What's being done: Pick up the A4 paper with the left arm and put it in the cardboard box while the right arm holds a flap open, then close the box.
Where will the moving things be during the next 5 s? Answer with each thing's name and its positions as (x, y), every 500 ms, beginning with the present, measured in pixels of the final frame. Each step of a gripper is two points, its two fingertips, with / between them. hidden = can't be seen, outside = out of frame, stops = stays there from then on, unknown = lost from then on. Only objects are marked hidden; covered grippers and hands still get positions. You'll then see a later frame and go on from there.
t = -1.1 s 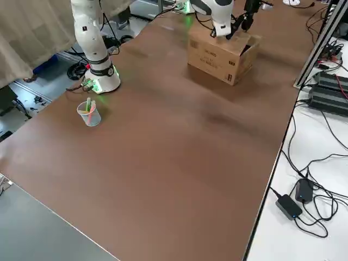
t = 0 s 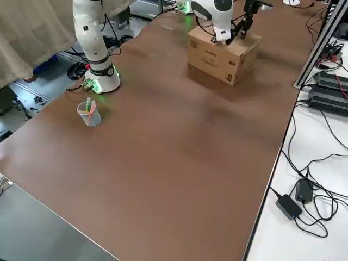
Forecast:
left gripper: (244, 39)/(241, 38) (244, 39)/(241, 38) (244, 39)/(241, 38) (245, 37)/(243, 36) (249, 33)/(247, 32) (253, 29)/(251, 28) (246, 27)/(244, 25) (225, 28)/(222, 26) (211, 31)/(208, 29) (208, 38)/(205, 36) (205, 46)/(202, 43)
right gripper: (245, 23)/(243, 21) (245, 24)/(243, 22) (245, 25)/(243, 23) (245, 25)/(243, 23) (245, 23)/(243, 22) (246, 22)/(243, 21) (248, 18)/(245, 16) (252, 7)/(249, 6) (254, 1)/(251, 0) outside outside

